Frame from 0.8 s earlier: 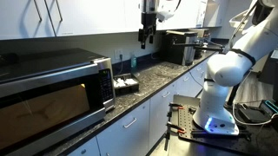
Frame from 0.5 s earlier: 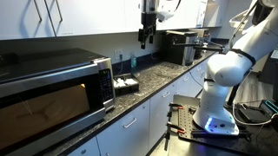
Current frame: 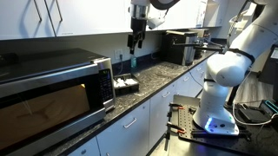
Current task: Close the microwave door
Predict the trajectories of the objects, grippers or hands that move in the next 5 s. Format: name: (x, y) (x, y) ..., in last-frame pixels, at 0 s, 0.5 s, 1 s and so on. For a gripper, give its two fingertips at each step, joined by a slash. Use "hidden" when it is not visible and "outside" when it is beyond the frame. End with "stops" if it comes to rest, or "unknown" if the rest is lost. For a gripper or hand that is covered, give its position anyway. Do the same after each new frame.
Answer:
gripper: (139, 48)/(132, 53) (126, 56)/(120, 63) (125, 58)/(118, 65) (119, 69)/(110, 79) (112, 75)/(103, 87) (108, 73)/(100, 83) (98, 82)/(95, 86) (90, 79)/(89, 79) (88, 77)/(88, 77) stops

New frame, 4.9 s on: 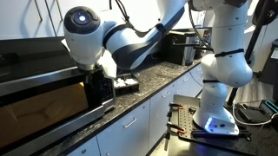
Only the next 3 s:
gripper: (89, 76)/(89, 77) (91, 75)/(91, 75) (93, 78)/(93, 78) (106, 89)/(106, 89) (119, 87)/(119, 88) (128, 84)/(126, 88) (128, 84)/(126, 88)

